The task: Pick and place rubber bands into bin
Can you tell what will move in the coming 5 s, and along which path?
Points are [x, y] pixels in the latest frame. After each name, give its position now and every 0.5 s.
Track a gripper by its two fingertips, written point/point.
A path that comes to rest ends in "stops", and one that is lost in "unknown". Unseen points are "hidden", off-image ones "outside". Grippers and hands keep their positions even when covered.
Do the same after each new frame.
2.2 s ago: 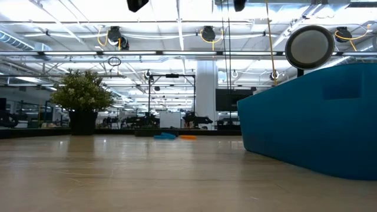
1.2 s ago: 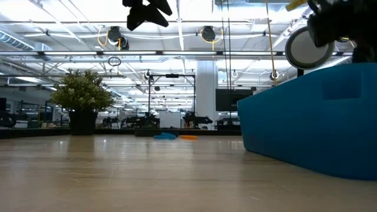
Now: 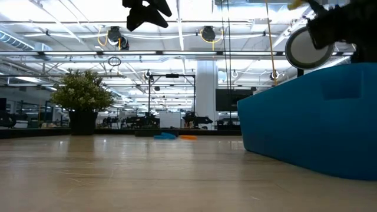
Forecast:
blue rubber band: [164, 136] [164, 136] [164, 136] [164, 136] [164, 136] [164, 136] [164, 136] [163, 136] [161, 137] [164, 125] [174, 51]
robot's left gripper: [168, 25]/[171, 14] [166, 81]/[172, 77] [159, 110]/[165, 110] [168, 109]/[173, 108] [165, 129]/[170, 130] [165, 129]/[170, 130] [164, 131]/[170, 131] [160, 142]/[165, 143] [164, 143]/[164, 143] [165, 116]/[165, 116] [176, 40]/[177, 40]
robot's right gripper: outside [283, 21]/[286, 37] [268, 29]/[272, 44] [260, 28]/[265, 42] [256, 21]/[261, 36] [253, 25]/[258, 39] [252, 26]/[258, 41] [252, 25]/[257, 40] [252, 25]/[257, 40] [252, 25]/[257, 40] outside

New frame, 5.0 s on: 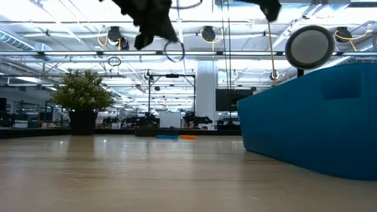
blue rubber band: [174, 51] [179, 34] [183, 17] [187, 3] [188, 1] [195, 1] [241, 10] hidden hidden hidden hidden
robot's left gripper: [176, 40]/[177, 40] outside outside outside outside outside [178, 20]/[180, 7] [178, 27]/[182, 16] stops
robot's right gripper: outside outside/[206, 7] outside outside/[196, 3] [193, 1]/[193, 1] [193, 1]/[193, 1] outside [357, 53]/[357, 53] outside outside [368, 62]/[367, 75]

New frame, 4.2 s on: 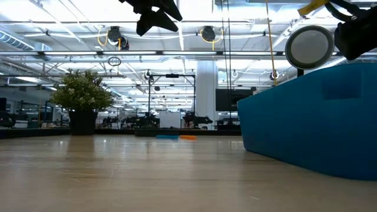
robot's left gripper: [178, 28]/[181, 18] [178, 28]/[181, 18] [178, 29]/[181, 20] [177, 31]/[180, 24] [180, 67]/[184, 63] [178, 116]/[183, 115] [175, 124]/[181, 124] [175, 125]/[182, 124] [176, 125]/[177, 126] [176, 124]/[174, 127] [180, 123]/[175, 127]
robot's right gripper: outside outside [299, 28]/[300, 42] outside/[248, 9] [243, 5]/[245, 15] [243, 5]/[245, 16] [237, 12]/[239, 22] [234, 14]/[237, 25] stops

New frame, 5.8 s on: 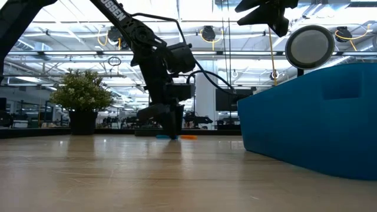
blue rubber band: [167, 137] [167, 137] [166, 136] [163, 119] [170, 70] [180, 12] hidden hidden hidden hidden hidden
robot's left gripper: [178, 135]/[173, 139] [172, 139]/[168, 141] [169, 140]/[169, 141] [169, 118]/[169, 118] [184, 40]/[184, 40] outside outside outside outside outside outside
robot's right gripper: [235, 13]/[238, 24] [235, 12]/[237, 23] [235, 12]/[237, 23] [236, 9]/[238, 21] [232, 11]/[232, 20] outside outside outside outside outside outside

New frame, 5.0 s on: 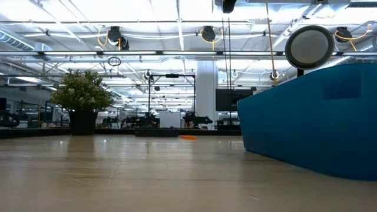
blue rubber band: hidden hidden [337, 49] [341, 54] [343, 58] hidden hidden hidden hidden hidden hidden
robot's left gripper: outside outside [186, 4]/outside [185, 11]/outside [180, 20]/[180, 9] [179, 25]/[181, 15] [177, 64]/[180, 59] [164, 80]/[168, 78] [153, 99]/[158, 99] [146, 121]/[150, 122] [146, 130]/[149, 131]
robot's right gripper: outside outside [322, 54]/[322, 54] [356, 86]/[356, 87] [356, 79]/[354, 92] [324, 41]/[324, 63] outside/[266, 12] outside/[257, 19] [248, 7]/[250, 26] [246, 7]/[249, 26] [241, 8]/[244, 26]

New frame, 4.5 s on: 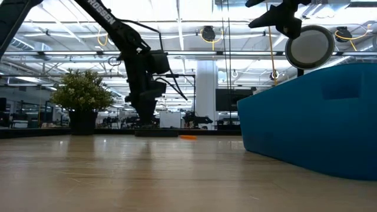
large black rubber band: [157, 133] [157, 133] [157, 133] [157, 133] [156, 132] [156, 114] [162, 66] [173, 42] [184, 19] [190, 1] [180, 2]
robot's left gripper: [146, 121]/[150, 122] [145, 131]/[149, 132] [145, 133]/[148, 135] [146, 134]/[147, 134] [145, 135]/[145, 135] [155, 112]/[155, 111] [175, 31]/[175, 30] outside outside outside outside
robot's right gripper: [246, 7]/[249, 26] [241, 8]/[244, 27] [240, 9]/[244, 28] [241, 9]/[244, 28] [241, 9]/[245, 27] [246, 4]/[246, 24] [246, 5]/[245, 23] outside outside outside outside

